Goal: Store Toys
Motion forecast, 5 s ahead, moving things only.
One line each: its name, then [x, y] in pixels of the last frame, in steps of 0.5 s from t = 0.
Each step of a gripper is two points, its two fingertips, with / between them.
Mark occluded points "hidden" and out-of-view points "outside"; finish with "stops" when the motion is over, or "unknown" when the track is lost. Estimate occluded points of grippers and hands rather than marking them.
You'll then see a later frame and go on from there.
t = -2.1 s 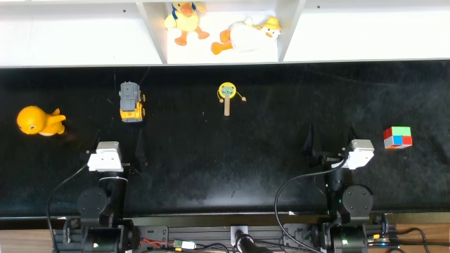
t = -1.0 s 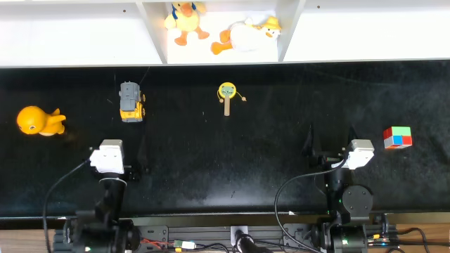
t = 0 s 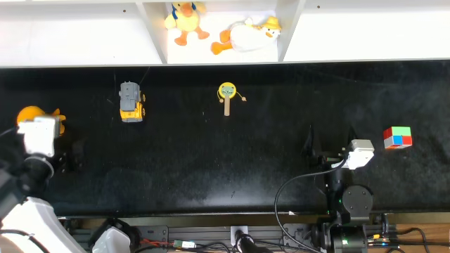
orange dinosaur toy: [41, 122] [41, 122] [41, 122] [41, 122] [41, 122] [41, 122] [41, 121] [38, 98] [33, 72] [30, 54] [30, 50]
robot's left gripper: [51, 130]/[89, 135] [3, 140]/[45, 145] [23, 131]/[56, 136] [16, 128]/[51, 133] [9, 127]/[43, 128] [18, 121]/[50, 122] [30, 117]/[40, 117] [32, 107]/[35, 107] [25, 55]/[29, 55] [20, 53]/[24, 52] [20, 49]/[23, 48]

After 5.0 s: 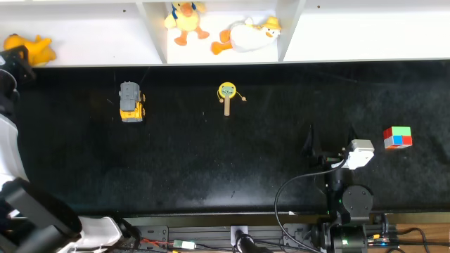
grey and yellow toy truck: [131, 103] [131, 103] [131, 103] [131, 103] [131, 103] [131, 103] [131, 103] [131, 103] [131, 103] [129, 97] [125, 87]
robot's left gripper: [20, 49]/[23, 48] [28, 46]/[31, 44] [21, 43]/[45, 35] [18, 47]/[49, 36] [25, 68]/[56, 55] [77, 105]/[110, 98] [106, 117]/[140, 115] [113, 113]/[145, 113] [118, 107]/[142, 108] [121, 108]/[138, 108] [108, 100]/[127, 101]

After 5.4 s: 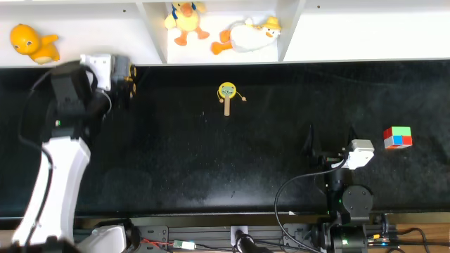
grey and yellow toy truck: [122, 79] [121, 48] [122, 39] stops
robot's left gripper: [110, 82]/[128, 82] [109, 49]/[127, 50] [106, 44]/[135, 44] [99, 62]/[134, 63] [96, 94]/[137, 101] [116, 127]/[153, 134] [111, 128]/[149, 133] stops
robot's right gripper: [314, 125]/[351, 126] [314, 125]/[351, 126] [314, 125]/[351, 126] [314, 125]/[351, 126] [314, 125]/[351, 126] [314, 125]/[351, 126] [314, 125]/[351, 126] [315, 125]/[353, 126] [298, 137]/[335, 132] [229, 132]/[262, 118] [197, 121]/[229, 110]

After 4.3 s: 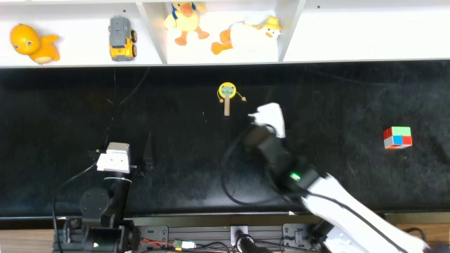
yellow rattle drum: [227, 96] hidden hidden hidden [226, 96] hidden hidden [316, 68] [320, 33] [313, 29] [314, 30]
robot's right gripper: [257, 133]/[292, 123] [203, 126]/[234, 112] [207, 120]/[238, 111] [223, 109]/[255, 107] [227, 112]/[249, 111] [236, 112]/[238, 112] [284, 138]/[286, 138] [331, 90]/[334, 90] [319, 53]/[321, 52] [299, 52]/[330, 48] [315, 118]/[353, 115]

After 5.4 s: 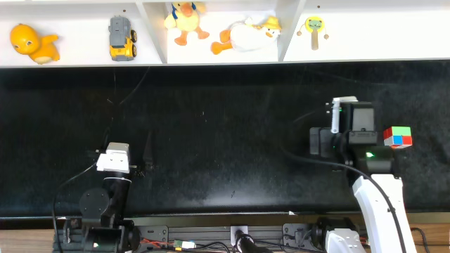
multicoloured puzzle cube: [397, 138] [397, 138] [397, 138] [397, 138] [395, 137] [395, 111] [398, 69] [391, 40] [378, 39] stops
robot's right gripper: [318, 137]/[356, 134] [382, 164]/[422, 164] [390, 148]/[424, 150] [381, 138]/[411, 139] [387, 139]/[405, 139] [384, 122]/[401, 122] [408, 60]/[430, 56] [381, 41]/[400, 39] [371, 38]/[389, 37] [367, 40]/[402, 39] [377, 67]/[418, 68]

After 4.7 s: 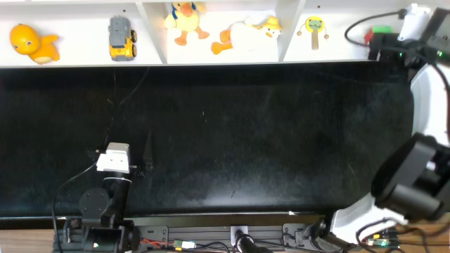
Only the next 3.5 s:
robot's right gripper: [373, 43]/[409, 42] [363, 90]/[403, 90] [313, 104]/[351, 104] [318, 123]/[356, 128] stops

